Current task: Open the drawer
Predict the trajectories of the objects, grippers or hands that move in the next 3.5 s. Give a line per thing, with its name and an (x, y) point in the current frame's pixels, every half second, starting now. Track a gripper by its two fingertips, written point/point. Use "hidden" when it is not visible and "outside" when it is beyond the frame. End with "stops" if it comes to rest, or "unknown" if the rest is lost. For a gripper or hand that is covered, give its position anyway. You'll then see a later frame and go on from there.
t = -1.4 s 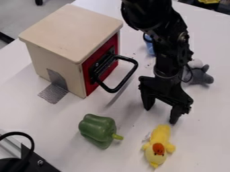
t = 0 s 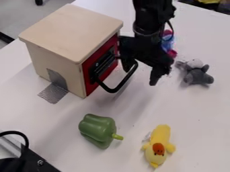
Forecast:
wooden drawer with red front and black handle: (86, 59) (88, 60) (91, 61) (93, 62) (101, 65) (109, 68) (118, 72) (121, 73)
black robot gripper: (127, 71)/(152, 85) (128, 77)/(149, 88) (130, 83)/(145, 90) (132, 89)/(141, 93) (140, 92)/(150, 96) (149, 95)/(163, 100) (157, 98)/(175, 103) (157, 93)/(185, 102)

